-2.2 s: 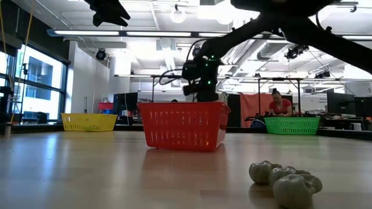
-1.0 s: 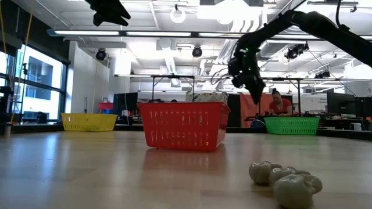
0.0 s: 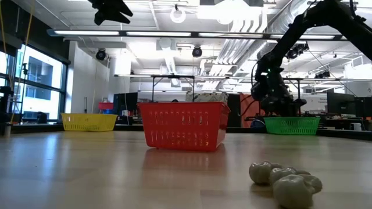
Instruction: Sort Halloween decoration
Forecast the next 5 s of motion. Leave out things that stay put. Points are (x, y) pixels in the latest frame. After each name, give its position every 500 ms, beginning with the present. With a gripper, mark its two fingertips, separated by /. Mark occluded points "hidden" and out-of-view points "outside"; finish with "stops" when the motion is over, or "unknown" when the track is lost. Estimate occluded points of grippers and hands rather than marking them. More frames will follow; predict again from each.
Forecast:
robot's left gripper: (130, 23)/(132, 17) (129, 23)/(132, 17) (129, 23)/(132, 17) (129, 23)/(132, 17) (130, 23)/(132, 17) (132, 28)/(135, 22) (135, 32)/(139, 24) (134, 19)/(135, 9) (133, 17)/(134, 6) (133, 19)/(134, 10) (133, 19)/(135, 10)
robot's right gripper: (292, 125)/(295, 125) (280, 125)/(283, 125) (279, 129)/(282, 129) (282, 127)/(289, 127) (246, 75)/(252, 79) (232, 16)/(233, 26) outside outside outside/(291, 2) outside/(302, 124) outside/(295, 176)

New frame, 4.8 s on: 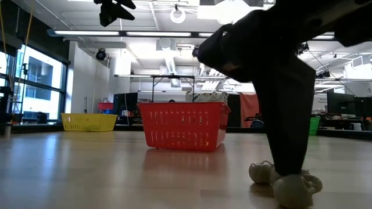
large off-white fake tooth: (297, 191) (297, 191) (297, 191) (297, 191) (293, 190) (282, 186) (270, 183) (261, 180) (268, 174) (244, 100) hidden
off-white fake tooth: (289, 178) (288, 176) (298, 175) (308, 173) (314, 172) hidden (313, 172) (313, 172) (313, 172) (316, 163) (317, 161)
off-white fake tooth: (265, 172) (264, 172) (263, 172) (261, 171) (260, 171) (260, 171) (260, 171) hidden (255, 166) stops
robot's right gripper: outside/(303, 176) outside/(302, 178) outside/(281, 194) outside/(271, 201) outside/(261, 197) outside/(257, 196) (269, 204)/(264, 200) (270, 200)/(265, 197) (282, 187)/(281, 187) (257, 110)/(256, 110) (203, 34)/(203, 34)

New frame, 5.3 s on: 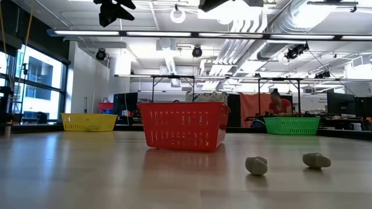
large off-white fake tooth: hidden hidden hidden hidden (245, 53) (269, 88) (286, 115) hidden hidden hidden hidden
robot's left gripper: (133, 20)/(134, 10) (169, 1)/outside (188, 4)/outside outside outside outside outside outside (162, 10)/(165, 5) (167, 6)/outside (165, 12)/(163, 5)
robot's right gripper: (205, 11)/(205, 11) (204, 8)/(204, 9) outside outside (231, 43)/(231, 43) (277, 105)/(277, 105) (280, 115)/(281, 115) (277, 114)/(286, 115) (229, 53)/(234, 58) outside/(200, 3) outside/(193, 1)

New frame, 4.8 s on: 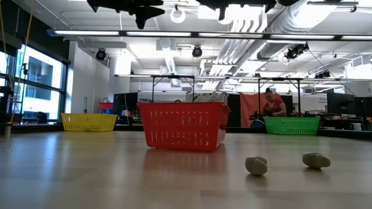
robot's left gripper: (164, 12)/(163, 4) (164, 30)/(164, 25) (165, 92)/(162, 93) (165, 127)/(162, 127) (164, 133)/(161, 133) (162, 134)/(162, 134) (163, 123)/(163, 123) (170, 63)/(170, 63) (180, 6)/(180, 5) outside outside
robot's right gripper: outside (195, 3)/(197, 10) (196, 11)/(198, 18) (196, 18)/(199, 25) (197, 20)/(199, 27) (197, 21)/(199, 28) (197, 20)/(199, 28) outside/(197, 1) (187, 3)/(189, 5) outside outside

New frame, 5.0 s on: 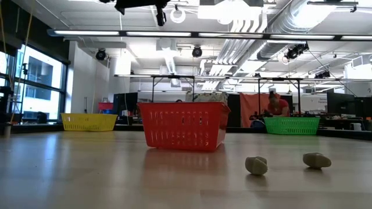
robot's left gripper: outside outside outside outside (180, 2)/outside (171, 16)/(171, 7) (161, 43)/(163, 37) (161, 44)/(163, 37) (158, 48)/(160, 41) stops
robot's right gripper: outside outside outside outside outside (188, 6)/(189, 5) (227, 48)/(229, 48) (275, 78)/(278, 77) (281, 108)/(284, 107) (289, 119)/(292, 118) (283, 122)/(286, 121)

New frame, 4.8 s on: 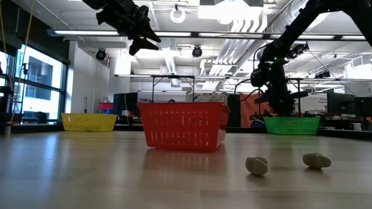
robot's left gripper: (158, 49)/(160, 42) (158, 49)/(160, 42) (158, 49)/(160, 42) (156, 41)/(157, 35) (167, 23)/(167, 16) (172, 13)/(172, 4) (154, 22)/(155, 11) (142, 21)/(141, 8) stops
robot's right gripper: (283, 122)/(286, 121) (283, 122)/(287, 121) (274, 119)/(285, 118) (219, 48)/(223, 55) (197, 5)/(196, 16) outside/(196, 7) outside outside/(294, 7) (323, 146)/(357, 137) (318, 181)/(347, 168) outside/(362, 198)

